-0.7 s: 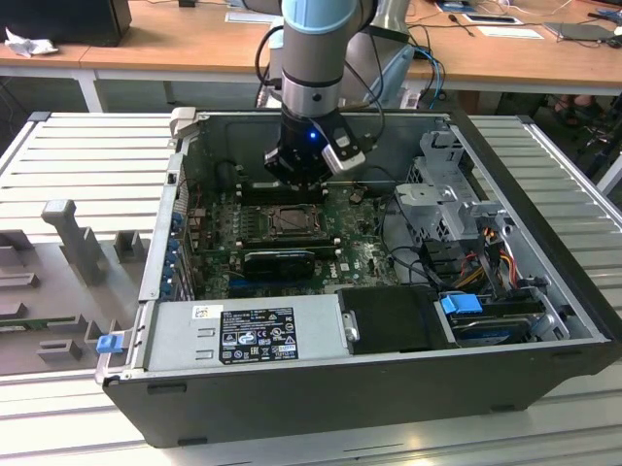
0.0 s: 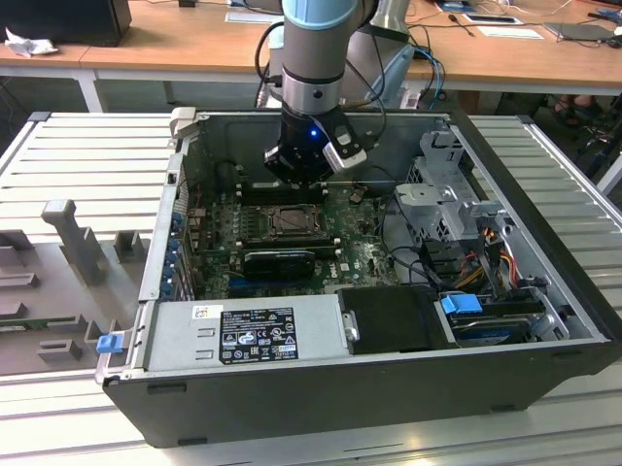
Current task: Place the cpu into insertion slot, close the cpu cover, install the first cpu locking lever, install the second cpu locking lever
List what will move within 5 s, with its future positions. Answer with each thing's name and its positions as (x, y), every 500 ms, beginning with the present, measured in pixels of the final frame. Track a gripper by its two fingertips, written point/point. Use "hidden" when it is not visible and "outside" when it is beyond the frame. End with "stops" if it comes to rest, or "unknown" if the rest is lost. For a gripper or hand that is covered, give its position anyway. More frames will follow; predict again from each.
gripper: (303, 198)/(302, 198) (303, 198)/(303, 198) (303, 200)/(303, 200) (304, 194)/(304, 194) (304, 197)/(304, 197) (305, 201)/(305, 201) (306, 203)/(305, 203) (306, 208)/(306, 208) (307, 214)/(307, 214) (308, 222)/(307, 222) (304, 224)/(303, 224)

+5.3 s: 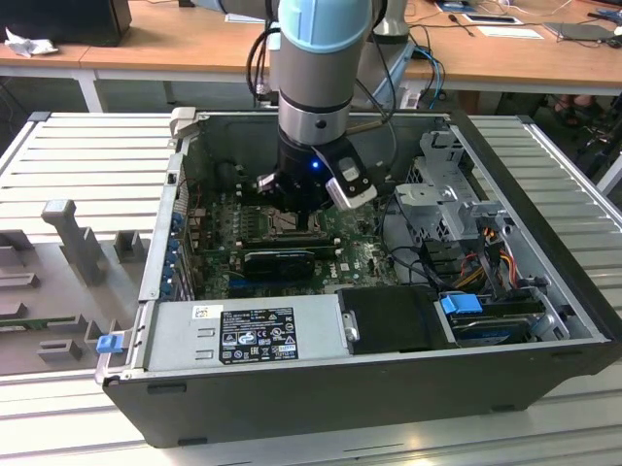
gripper: (299, 226)/(298, 226) (285, 229)/(284, 229) (282, 231)/(282, 231) (275, 231)/(274, 231) (272, 231)/(272, 231) (271, 234)/(271, 234) (269, 235)/(269, 235) (269, 237)/(268, 237) (267, 237)/(267, 237) (267, 235)/(267, 236) (267, 229)/(266, 229)

